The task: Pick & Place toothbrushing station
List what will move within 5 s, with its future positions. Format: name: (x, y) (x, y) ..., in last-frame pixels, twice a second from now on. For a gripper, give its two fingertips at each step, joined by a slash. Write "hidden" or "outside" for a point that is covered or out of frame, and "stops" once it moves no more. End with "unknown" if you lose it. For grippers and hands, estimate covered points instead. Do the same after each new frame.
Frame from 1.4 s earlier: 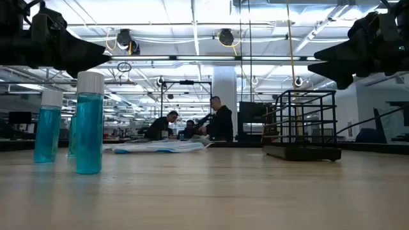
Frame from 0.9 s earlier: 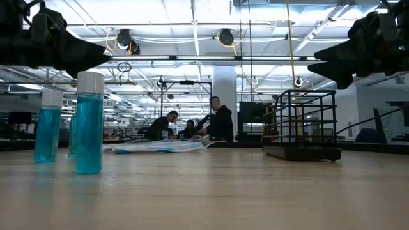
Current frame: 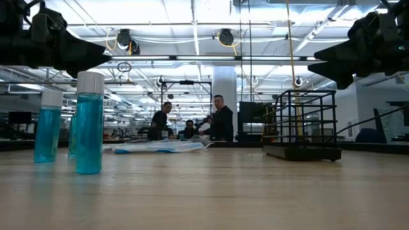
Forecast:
robot's left gripper: (111, 58)/(107, 51) (111, 58)/(107, 51) (111, 58)/(107, 51) (111, 58)/(107, 51) (111, 58)/(107, 51) (111, 58)/(107, 50) (111, 67)/(108, 58) (125, 77)/(123, 71) (101, 81)/(100, 75) (75, 113)/(72, 104) (52, 142)/(46, 138)

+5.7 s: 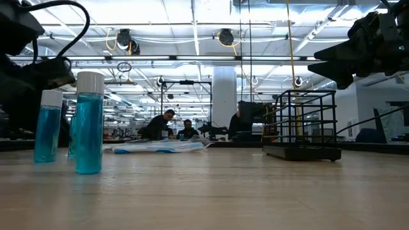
blue mouthwash bottle with white cap: (48, 127) (48, 127) (52, 127) (51, 127) (47, 127) (48, 127) (49, 127) (52, 127) (53, 125) (78, 102) (139, 69)
blue mouthwash bottle with white cap: (77, 130) (84, 130) (94, 141) (100, 148) stops
robot's left gripper: (79, 141)/(72, 141) (86, 144)/(80, 146) (96, 147)/(91, 151) (96, 137)/(91, 140) (39, 156)/(28, 150) (54, 145)/(38, 143) (49, 155)/(28, 153) (68, 133)/(48, 130) (65, 139)/(48, 140) (85, 104)/(75, 100) (156, 72)/(154, 70)

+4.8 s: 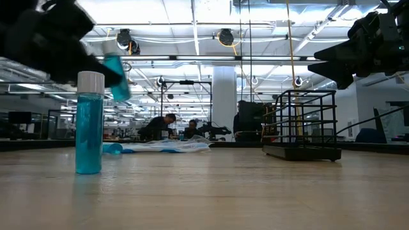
blue mouthwash bottle with white cap: (115, 71) (174, 66) (226, 77) (241, 80) (254, 83) (254, 83) (254, 82) (254, 82) (259, 72) (271, 66) (285, 98)
robot's left gripper: (128, 82)/(125, 79) (181, 75)/(182, 73) (231, 87)/(233, 83) (258, 87)/(261, 85) (254, 91)/(257, 89) (255, 90)/(258, 89) (255, 90)/(258, 89) (255, 89)/(258, 88) (260, 79)/(266, 78) (241, 52)/(248, 41) (221, 53)/(228, 40)
robot's right gripper: (313, 64)/(308, 73) (313, 64)/(308, 73) (312, 51)/(307, 62) (301, 43)/(297, 55) (248, 51)/(250, 59) (250, 61)/(252, 66) (252, 64)/(254, 68) (252, 63)/(252, 65) (255, 55)/(255, 57) (275, 37)/(275, 40) (287, 78)/(287, 80)

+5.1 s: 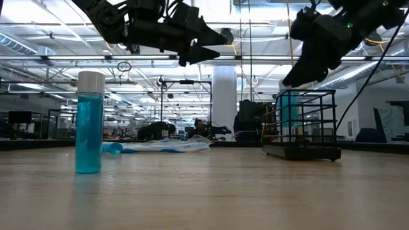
blue mouthwash bottle with white cap: (288, 104) (291, 121) (291, 121) (299, 141) (303, 142) stops
robot's left gripper: (221, 54)/(228, 41) (220, 54)/(228, 42) (220, 58)/(227, 46) (218, 64)/(226, 53) (216, 69)/(222, 59) (174, 63)/(164, 47) (148, 27)/outside (127, 65)/(72, 49) (119, 90)/(65, 86) (117, 90)/(72, 86) (108, 100)/(80, 96)
robot's right gripper: (284, 83)/(284, 85) (288, 101)/(288, 103) (290, 103)/(289, 105) (288, 98)/(287, 102) (282, 75)/(279, 80) (274, 25)/(271, 30) (274, 19)/(271, 24) (284, 1)/(277, 10) outside/(274, 7) outside/(275, 5) outside

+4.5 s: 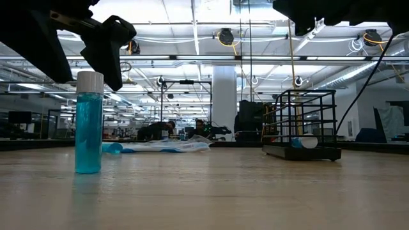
blue mouthwash bottle with white cap: (89, 123) (89, 123) (89, 123) (89, 123) (89, 123) (100, 110) (111, 98) (126, 87) (156, 80) (180, 75) (181, 68)
robot's left gripper: (117, 90)/(72, 86) (108, 100)/(80, 96) (114, 129)/(87, 131) (104, 139)/(76, 144) (111, 157)/(86, 164) (112, 159)/(87, 167) (106, 160)/(95, 164) (152, 114)/(147, 113) (190, 101)/(191, 100) (191, 100)/(191, 99) (195, 93)/(192, 91)
robot's right gripper: outside/(275, 5) outside outside outside outside outside outside (280, 7)/(271, 18) (221, 44)/(221, 52) (189, 38)/(191, 49) (186, 41)/(186, 57)

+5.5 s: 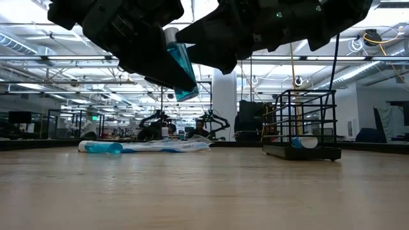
blue mouthwash bottle with white cap: (180, 65) (178, 66) (177, 66) (180, 64) (183, 61) (183, 63) (183, 63) (180, 67) (179, 71) (200, 91) (219, 84)
robot's left gripper: (196, 91)/(194, 88) (196, 92)/(194, 89) (195, 93)/(192, 90) (197, 90)/(195, 87) (199, 89)/(196, 85) (198, 90)/(195, 87) (199, 88)/(197, 85) (196, 92)/(194, 89) (196, 93)/(194, 89) (200, 74)/(198, 55) (183, 31)/(188, 12)
robot's right gripper: (181, 37)/(181, 53) (181, 31)/(179, 50) (179, 34)/(177, 55) (177, 39)/(179, 47) (174, 19)/(176, 32) (178, 28)/(179, 42) (178, 30)/(178, 42) (174, 56)/(174, 60) (176, 59)/(176, 63) (184, 72)/(183, 75) (232, 47)/(232, 50)

